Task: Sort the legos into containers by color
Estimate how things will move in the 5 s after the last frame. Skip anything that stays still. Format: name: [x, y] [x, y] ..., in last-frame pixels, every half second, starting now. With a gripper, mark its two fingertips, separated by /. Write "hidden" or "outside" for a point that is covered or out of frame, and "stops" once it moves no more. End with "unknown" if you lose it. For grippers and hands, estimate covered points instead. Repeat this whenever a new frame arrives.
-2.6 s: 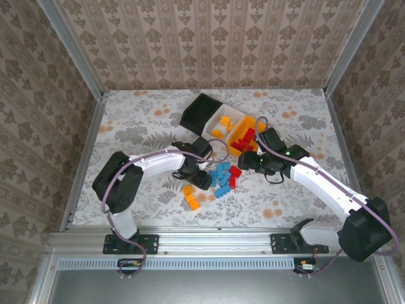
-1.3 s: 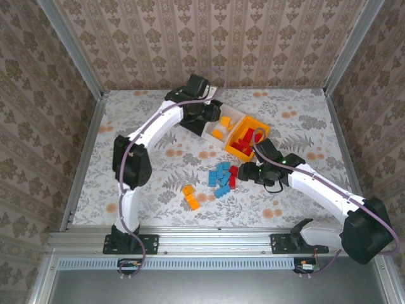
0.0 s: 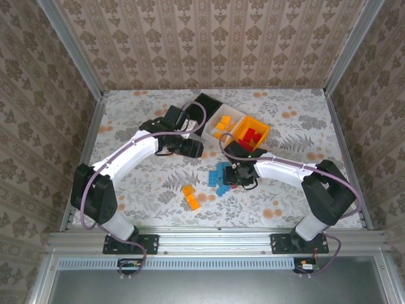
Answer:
small orange lego brick: [188, 190] [188, 190] [188, 190] [188, 190] [188, 190] hidden hidden [188, 191] [186, 191] [182, 191] [189, 177]
red lego brick: [234, 182] [234, 180] [241, 181] [249, 166] hidden hidden hidden [244, 141] [244, 141] hidden hidden
long blue lego brick: [223, 190] [221, 181] stops
robot's left gripper: [186, 149]/[199, 152] [182, 155]/[196, 158] [181, 156]/[196, 160] [180, 156]/[194, 159] [186, 175]/[200, 181] [178, 189]/[195, 194] [177, 188]/[192, 193] [178, 185]/[191, 189] [180, 187]/[192, 191] [179, 188]/[187, 190] [178, 184]/[184, 185]
robot's right gripper: [228, 181]/[237, 182] [233, 179]/[239, 180] [238, 181]/[247, 182] [246, 173]/[251, 173] [249, 140]/[254, 141] [244, 140]/[255, 142] [239, 164]/[251, 165] [240, 164]/[251, 166] [239, 165]/[250, 167] [233, 168]/[245, 170] [233, 170]/[245, 171]

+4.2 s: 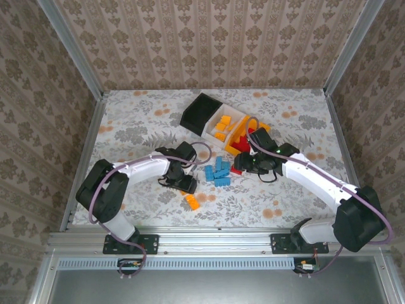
small orange lego brick: [184, 191] [180, 191] [195, 167] [210, 144] [220, 130] [222, 131] stops
robot's left gripper: [180, 188]/[190, 191] [180, 187]/[186, 189] [183, 160]/[189, 161] [208, 120]/[213, 120] [217, 115]/[228, 117] [198, 121]/[213, 123] [157, 152]/[177, 151] [147, 159]/[168, 156] [146, 161]/[167, 157] [144, 160]/[164, 155] [155, 164]/[174, 161]
robot's right gripper: [237, 165]/[249, 167] [232, 170]/[244, 172] [234, 172]/[245, 173] [241, 178]/[252, 180] [241, 179]/[255, 181] [236, 185]/[251, 186] [200, 199]/[216, 193] [186, 209]/[200, 202] [193, 205]/[199, 201] [208, 166]/[215, 165] [215, 128]/[221, 128]

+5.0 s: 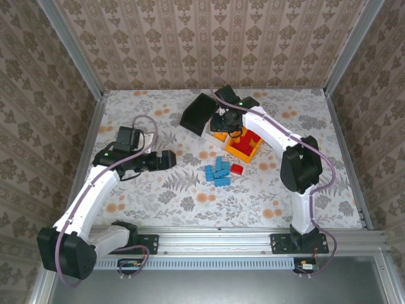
robot's left gripper: [155, 164]/[174, 161] [163, 167]/[183, 166] [170, 155]/[189, 155] [182, 129]/[200, 126] [191, 139]/[212, 136] [188, 148]/[209, 145] [184, 151]/[205, 147] [184, 152]/[204, 147] [184, 153]/[204, 149] stops
robot's right gripper: [215, 128]/[221, 129] [218, 125]/[227, 126] [218, 112]/[232, 114] [222, 108]/[238, 112] [232, 151]/[248, 152] [233, 168]/[247, 165] [228, 169]/[242, 166] [231, 171]/[243, 168] [234, 173]/[245, 169] [233, 173]/[242, 169] [231, 169]/[236, 167]

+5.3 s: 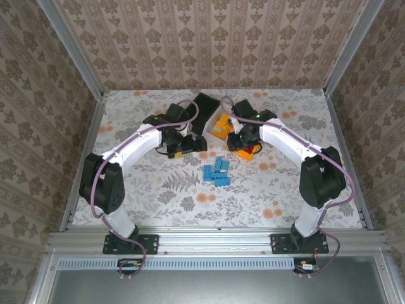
long blue lego brick: [207, 173] [207, 173] [207, 173] [207, 173] [203, 174] [199, 175] [184, 138] [189, 108] [196, 117] [201, 122] [201, 122]
robot's left gripper: [183, 155]/[203, 151] [190, 156]/[212, 158] [196, 166]/[214, 169] [198, 171]/[214, 172] [196, 170]/[210, 171] [196, 171]/[203, 171] [176, 121]/[182, 118] [186, 106]/[191, 102] [189, 103]/[199, 98] [176, 124]/[191, 118] [172, 137]/[188, 132]
robot's right gripper: [232, 148]/[237, 147] [244, 129]/[250, 129] [244, 127]/[255, 128] [244, 138]/[255, 140] [242, 141]/[253, 142] [241, 141]/[252, 143] [240, 142]/[251, 144] [241, 149]/[252, 151] [229, 162]/[240, 162] [222, 169]/[234, 166] [226, 166]/[237, 163]

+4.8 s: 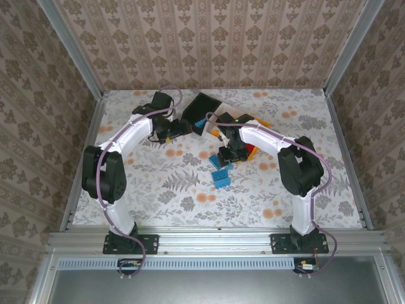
small blue lego brick: [228, 165] [228, 166] hidden hidden hidden [227, 161] [232, 165] [237, 168] [239, 165] hidden [202, 114]
robot's left gripper: [172, 139]/[188, 133] [173, 138]/[189, 133] [173, 142]/[190, 136] [176, 141]/[192, 134] [177, 137]/[194, 130] [176, 137]/[193, 131] [178, 149]/[194, 142] [181, 150]/[197, 143] [178, 151]/[195, 144] [172, 151]/[190, 144] [189, 150]/[209, 150]
robot's right gripper: [225, 165]/[236, 163] [226, 166]/[236, 163] [225, 166]/[233, 163] [225, 163]/[235, 161] [222, 157]/[233, 156] [224, 159]/[232, 158] [229, 164]/[238, 163] [233, 170]/[242, 169] [229, 159]/[235, 159] [207, 117]/[213, 118] [210, 110]/[221, 114]

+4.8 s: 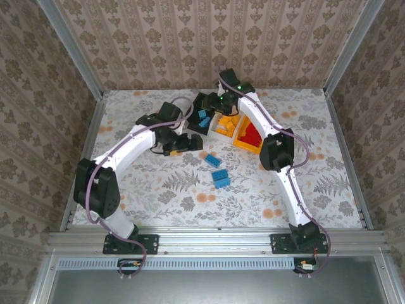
long blue lego brick: [213, 161] [213, 161] [213, 161] [212, 161] [209, 159] [200, 145] [190, 109] [201, 109] [208, 110] [209, 112] [209, 113]
robot's left gripper: [179, 152]/[199, 149] [202, 154]/[221, 158] [200, 152]/[218, 161] [205, 155]/[221, 165] [204, 158]/[216, 165] [191, 146]/[203, 148] [190, 106]/[197, 97] [197, 105]/[204, 93] [199, 109]/[208, 95] [193, 109]/[205, 96] [165, 137]/[183, 128]
robot's right gripper: [205, 108]/[215, 111] [231, 125]/[243, 129] [239, 143]/[251, 147] [240, 143]/[252, 148] [242, 144]/[253, 149] [244, 143]/[255, 147] [242, 140]/[254, 145] [242, 143]/[254, 148] [242, 143]/[254, 148] [238, 147]/[249, 151] [213, 172]/[229, 170]

